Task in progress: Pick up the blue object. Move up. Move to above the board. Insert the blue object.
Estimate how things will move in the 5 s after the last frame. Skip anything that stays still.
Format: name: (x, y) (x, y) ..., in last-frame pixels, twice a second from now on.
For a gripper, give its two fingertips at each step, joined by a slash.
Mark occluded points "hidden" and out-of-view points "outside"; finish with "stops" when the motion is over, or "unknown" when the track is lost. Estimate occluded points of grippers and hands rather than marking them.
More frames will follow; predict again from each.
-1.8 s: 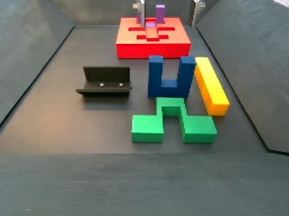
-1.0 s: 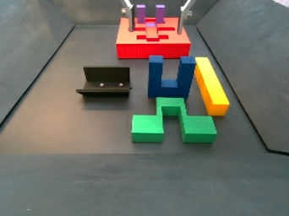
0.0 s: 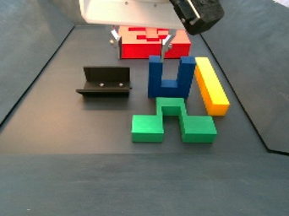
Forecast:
blue U-shaped block: (171, 77) (171, 77) (171, 77) (172, 77) (172, 77) (172, 77) (171, 77) (170, 77) (170, 77) (169, 71) (173, 43)
gripper: (120, 56)/(159, 60) (125, 58)/(163, 60) (132, 61)/(169, 63) (138, 69)/(173, 70) (134, 68)/(170, 69) (134, 66)/(169, 67) (144, 67)/(160, 68) (144, 67)/(160, 68) (144, 68)/(160, 69) (143, 67)/(158, 68) (142, 43)/(160, 44)

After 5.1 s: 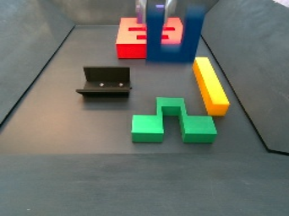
blue U-shaped block: (174, 35) (179, 0) hidden hidden hidden hidden hidden hidden (137, 3) (136, 11) (143, 12)
gripper: (144, 22)/(163, 23) outside outside outside outside outside outside outside outside (115, 2)/(128, 1) (121, 2)/(134, 2)

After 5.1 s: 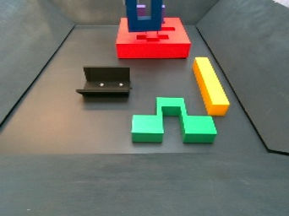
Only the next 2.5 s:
blue U-shaped block: (144, 12) (145, 15) (150, 17) (153, 19) (153, 21) (153, 23)
gripper: (124, 3)/(137, 2) (125, 6)/(138, 6) (131, 6)/(144, 6) (134, 10)/(146, 9) (136, 13)/(148, 12) (134, 15)/(146, 15)

